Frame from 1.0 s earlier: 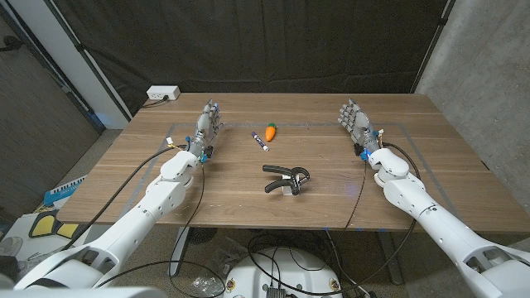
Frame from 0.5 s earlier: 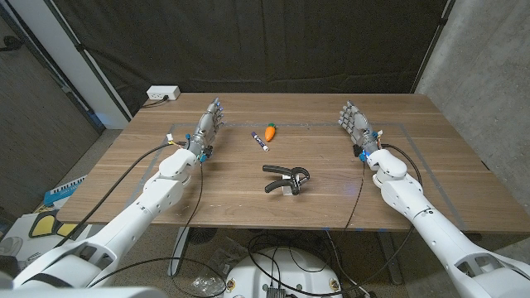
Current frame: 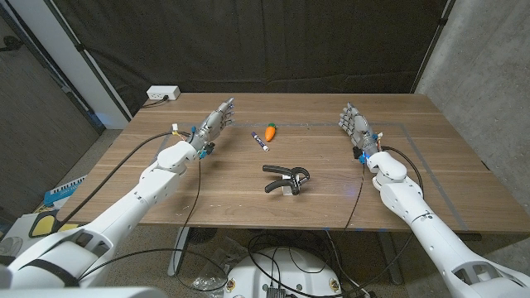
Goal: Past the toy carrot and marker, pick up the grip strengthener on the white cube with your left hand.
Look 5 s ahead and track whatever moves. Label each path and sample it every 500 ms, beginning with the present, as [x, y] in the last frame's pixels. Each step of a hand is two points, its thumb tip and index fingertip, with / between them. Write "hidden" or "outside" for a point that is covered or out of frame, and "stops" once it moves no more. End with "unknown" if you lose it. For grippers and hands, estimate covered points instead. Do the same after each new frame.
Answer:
left robot hand: [232, 99]/[232, 103] [243, 99]/[242, 98] [253, 99]/[252, 93] [262, 106]/[261, 94] [269, 116]/[270, 98] [275, 130]/[279, 105] [280, 147]/[287, 117] [284, 163]/[293, 129] [284, 172]/[292, 139] [285, 181]/[290, 150] [284, 187]/[291, 156]
right robot hand: [349, 103]/[344, 108] [349, 104]/[344, 109] [349, 105]/[344, 109] [348, 105]/[344, 109] [347, 106]/[343, 110] [348, 107]/[345, 111] [353, 109]/[349, 112] [358, 111]/[352, 114] [361, 114]/[355, 116] [365, 117]/[358, 118] [366, 117]/[359, 119]

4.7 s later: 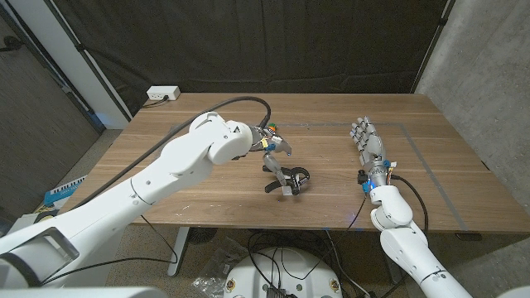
black grip strengthener: [287, 178] [287, 178] [287, 178] [287, 178] [287, 178] [285, 177] [285, 175] [288, 167] [291, 153] [293, 138] [291, 129]
left robot hand: [285, 185]/[290, 154] [284, 188]/[291, 157] [284, 192]/[291, 163] [282, 195]/[290, 169] [279, 198]/[288, 172] [277, 197]/[287, 172] [277, 197]/[287, 171] [282, 189]/[288, 162] [288, 175]/[292, 148] [293, 158]/[294, 133] [293, 145]/[291, 122]

